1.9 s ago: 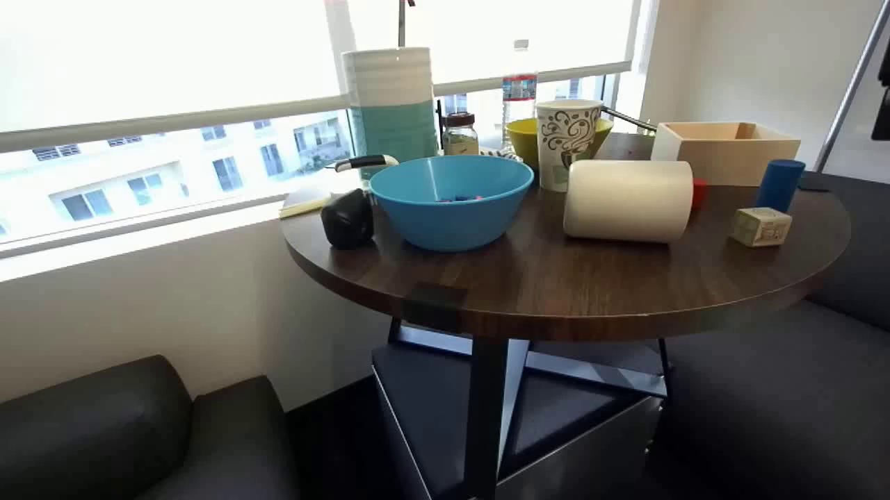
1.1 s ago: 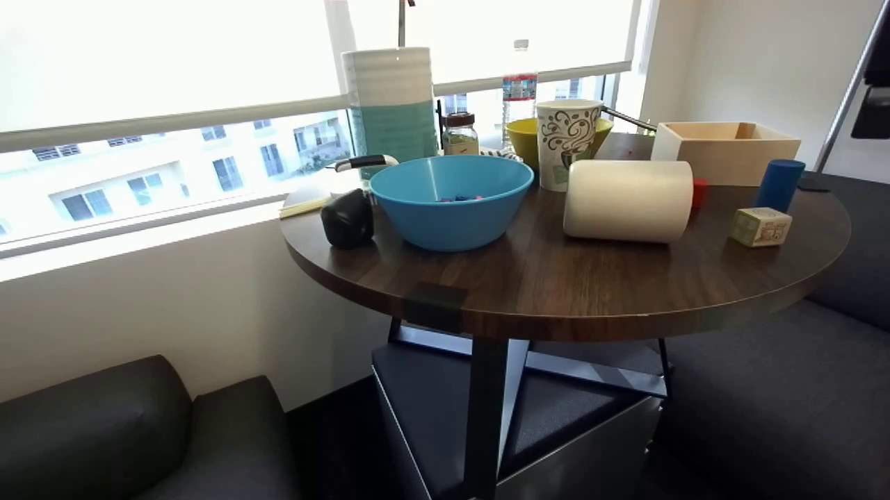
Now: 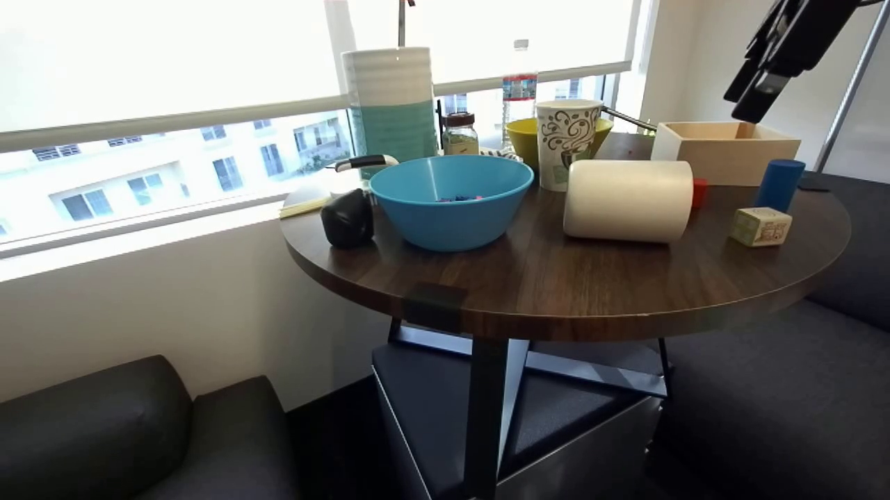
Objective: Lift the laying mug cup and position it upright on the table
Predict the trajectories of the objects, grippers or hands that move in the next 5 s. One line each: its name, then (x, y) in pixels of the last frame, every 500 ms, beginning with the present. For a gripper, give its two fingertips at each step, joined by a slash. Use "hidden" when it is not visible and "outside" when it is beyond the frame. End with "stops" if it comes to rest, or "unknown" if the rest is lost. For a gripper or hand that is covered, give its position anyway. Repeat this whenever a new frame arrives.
gripper: (734, 101)/(741, 120) (712, 111)/(744, 127) (662, 119)/(699, 141) (654, 134)/(694, 158) (653, 132)/(697, 158) (644, 136)/(698, 163) (645, 152)/(706, 179) (635, 159)/(696, 186) (627, 164)/(667, 184) (619, 145)/(672, 172) (619, 158)/(670, 185)

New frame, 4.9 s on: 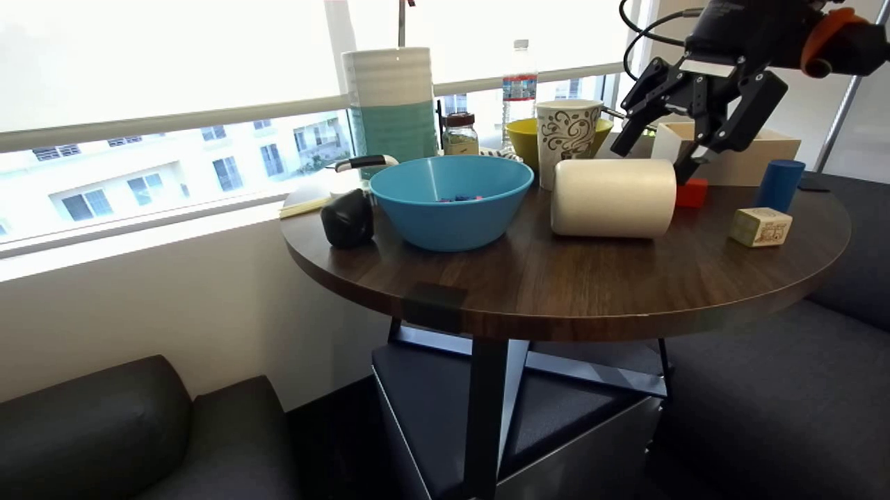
cream mug: (613, 197) (613, 197) (605, 192) (623, 192) (666, 184) (697, 158) (698, 160) (689, 182) (663, 193) stops
gripper: (619, 155)/(670, 182) (620, 180)/(658, 201) (623, 187)/(637, 195) (624, 178)/(630, 182) (658, 163)/(666, 166) (685, 120)/(694, 123) (695, 118)/(702, 120) (685, 134)/(692, 137) (685, 132)/(696, 136) (650, 88)/(680, 99) (619, 6)/(652, 2)

